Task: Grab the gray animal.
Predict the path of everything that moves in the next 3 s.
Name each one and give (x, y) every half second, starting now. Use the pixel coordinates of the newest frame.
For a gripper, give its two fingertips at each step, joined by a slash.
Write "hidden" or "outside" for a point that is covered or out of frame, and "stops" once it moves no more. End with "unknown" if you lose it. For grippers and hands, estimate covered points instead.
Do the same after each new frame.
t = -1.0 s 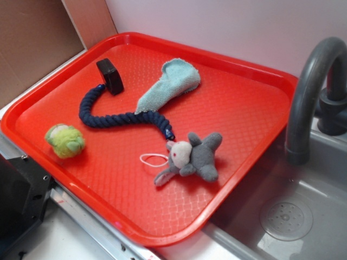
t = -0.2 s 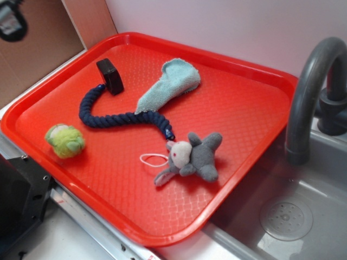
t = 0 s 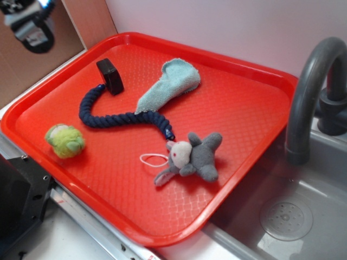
gray plush bunny: (192, 158) (192, 158) (192, 158) (192, 159) (190, 158) (175, 135) (138, 81)
robot's right gripper: (50, 20)/(53, 47) (133, 65)/(127, 99) (178, 120)/(170, 156) (186, 151)/(179, 190) (183, 155)/(180, 191) (171, 144)/(174, 169) (102, 64)/(116, 74)

